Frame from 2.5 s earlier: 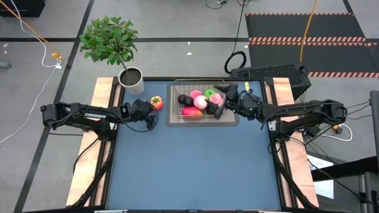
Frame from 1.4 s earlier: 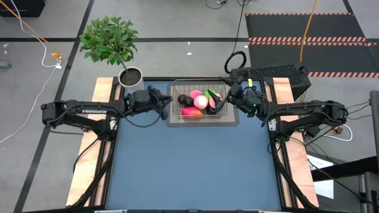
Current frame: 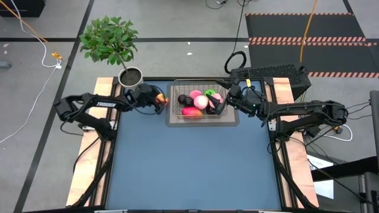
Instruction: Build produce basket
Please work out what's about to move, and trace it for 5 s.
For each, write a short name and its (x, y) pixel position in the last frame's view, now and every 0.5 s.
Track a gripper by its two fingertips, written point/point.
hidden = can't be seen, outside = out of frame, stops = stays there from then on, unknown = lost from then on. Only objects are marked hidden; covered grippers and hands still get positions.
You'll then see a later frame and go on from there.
orange-red bell pepper: (161, 100) (162, 103) (162, 105) (162, 106) (163, 104) (168, 96) (181, 95) (184, 89) stops
robot's left gripper: (158, 99)/(163, 106) (156, 99)/(164, 108) (157, 102)/(164, 112) (158, 105)/(164, 112) (158, 104)/(164, 112) (162, 88)/(168, 97) (180, 89)/(184, 100) (181, 84)/(188, 95) (179, 85)/(186, 95) (170, 85)/(174, 92) (162, 102)/(162, 103)
robot's right gripper: (206, 93)/(215, 80) (206, 96)/(213, 83) (205, 97)/(212, 84) (205, 99)/(212, 86) (205, 100)/(212, 87) (205, 100)/(212, 86) (205, 98)/(212, 84) (205, 99)/(212, 85) (205, 96)/(214, 83) (209, 100)/(216, 89) (219, 110)/(219, 109)

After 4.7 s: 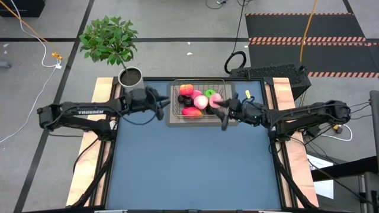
robot's left gripper: (167, 98)/(169, 102) (156, 103)/(156, 103) (154, 110)/(154, 110) (152, 111)/(153, 112) (152, 114)/(152, 115) (151, 116)/(151, 116) (148, 112)/(148, 112) (149, 114)/(149, 114) stops
robot's right gripper: (210, 108)/(213, 101) (225, 115)/(225, 115) (235, 121)/(235, 121) (237, 122)/(237, 122) (237, 126)/(237, 126) (237, 130)/(237, 130) (238, 129)/(238, 129) (237, 119)/(237, 119) stops

